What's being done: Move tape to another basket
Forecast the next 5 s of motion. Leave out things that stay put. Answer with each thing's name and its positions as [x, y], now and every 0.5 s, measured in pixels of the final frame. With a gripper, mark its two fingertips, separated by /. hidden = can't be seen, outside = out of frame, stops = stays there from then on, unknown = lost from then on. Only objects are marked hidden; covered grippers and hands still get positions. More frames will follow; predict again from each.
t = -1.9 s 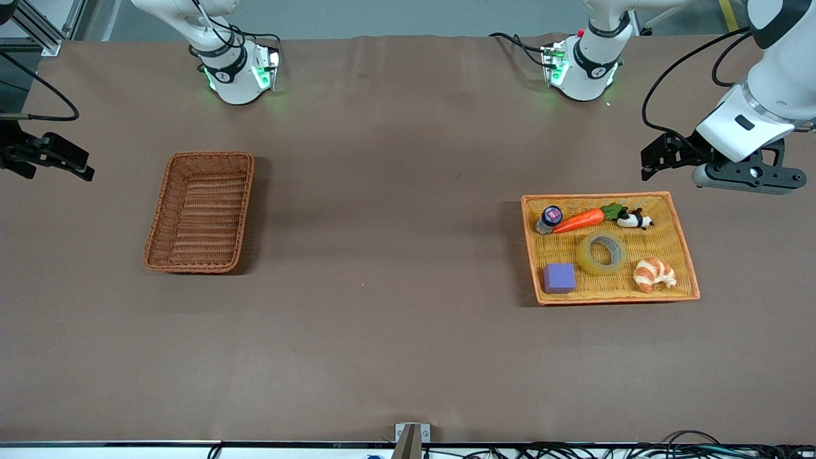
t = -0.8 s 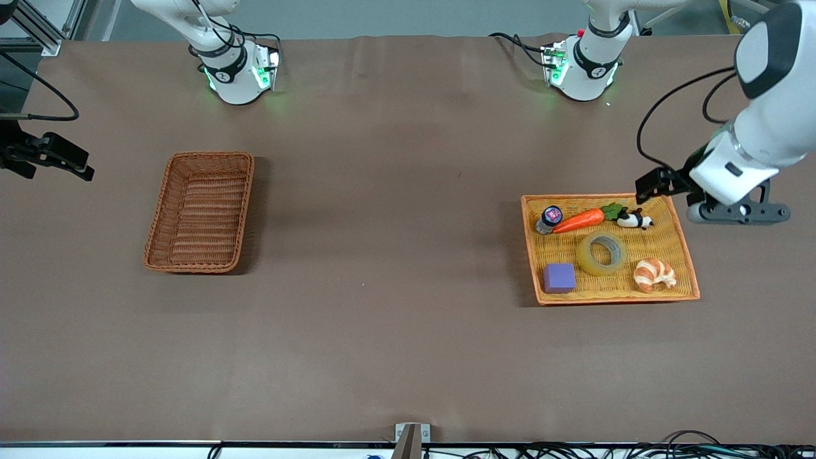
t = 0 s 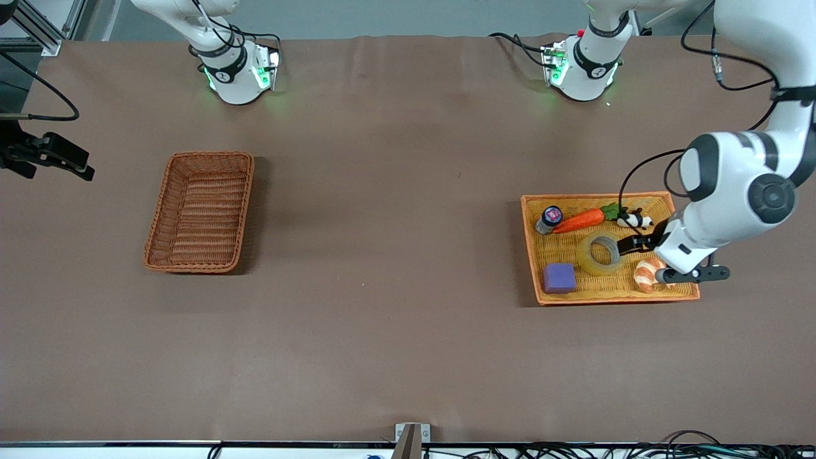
yellow tape roll: [600, 254] [600, 254] [600, 254] [579, 246] [497, 233] [425, 228] [394, 231] [371, 232] stops
robot's left gripper: [621, 251]/[657, 249] [609, 254]/[637, 251] [612, 254]/[620, 253] [603, 253]/[611, 253] [507, 232]/[515, 232] [436, 229]/[444, 228] [391, 225]/[398, 224] [374, 235]/[395, 232] [424, 250]/[460, 241] [504, 262]/[546, 256] [592, 242]/[638, 243]
robot's right gripper: [36, 173]/[90, 176] [36, 173]/[90, 175] [36, 173]/[90, 175] [37, 173]/[90, 175] [37, 173]/[90, 175] [37, 174]/[90, 176] [39, 176]/[92, 178] [40, 176]/[93, 178] [103, 202]/[152, 199] [270, 232]/[312, 228] [327, 246]/[362, 239]

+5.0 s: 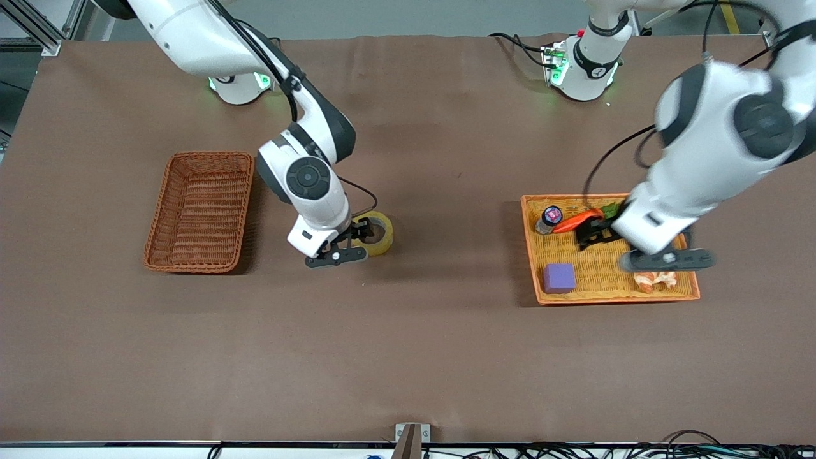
yellow tape roll: [371, 232] [371, 232] [372, 232] [372, 231] [311, 235] [215, 229] [193, 215] [199, 208] [205, 210] stops
robot's left gripper: [581, 246]/[626, 246] [682, 206]/[735, 212] [672, 174]/[723, 180] [662, 174]/[714, 180] [658, 185]/[710, 191] [664, 188]/[715, 193] stops
robot's right gripper: [325, 245]/[361, 239] [340, 236]/[373, 228] [343, 237]/[373, 229] [354, 236]/[362, 234] [308, 244]/[317, 244] [179, 231]/[189, 231] [169, 216]/[178, 216] [182, 209]/[190, 209] [169, 216]/[189, 215] [99, 220]/[141, 221] [20, 195]/[75, 197]

